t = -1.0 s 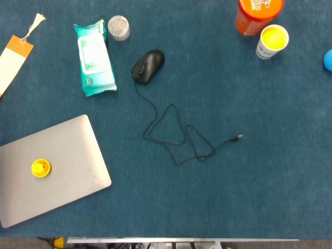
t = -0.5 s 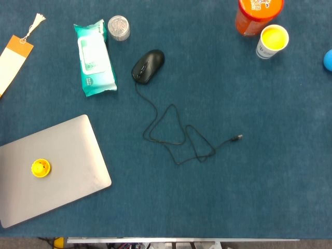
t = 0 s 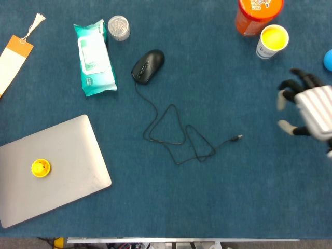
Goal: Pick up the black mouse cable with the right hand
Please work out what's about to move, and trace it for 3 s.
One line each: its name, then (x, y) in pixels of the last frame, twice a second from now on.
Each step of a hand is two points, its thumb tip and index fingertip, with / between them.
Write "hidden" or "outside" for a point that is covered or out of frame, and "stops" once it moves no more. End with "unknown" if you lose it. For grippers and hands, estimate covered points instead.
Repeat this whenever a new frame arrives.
black mouse cable: (179, 134) (179, 134) (179, 134) (179, 134) (179, 134) (177, 131) (171, 122)
five-fingered robot hand: (280, 123)/(281, 108) (244, 138)/(241, 128) (241, 144)/(236, 136) (237, 141)/(234, 135) (236, 140)/(234, 135) (230, 131)/(228, 126) (215, 108)/(214, 103)

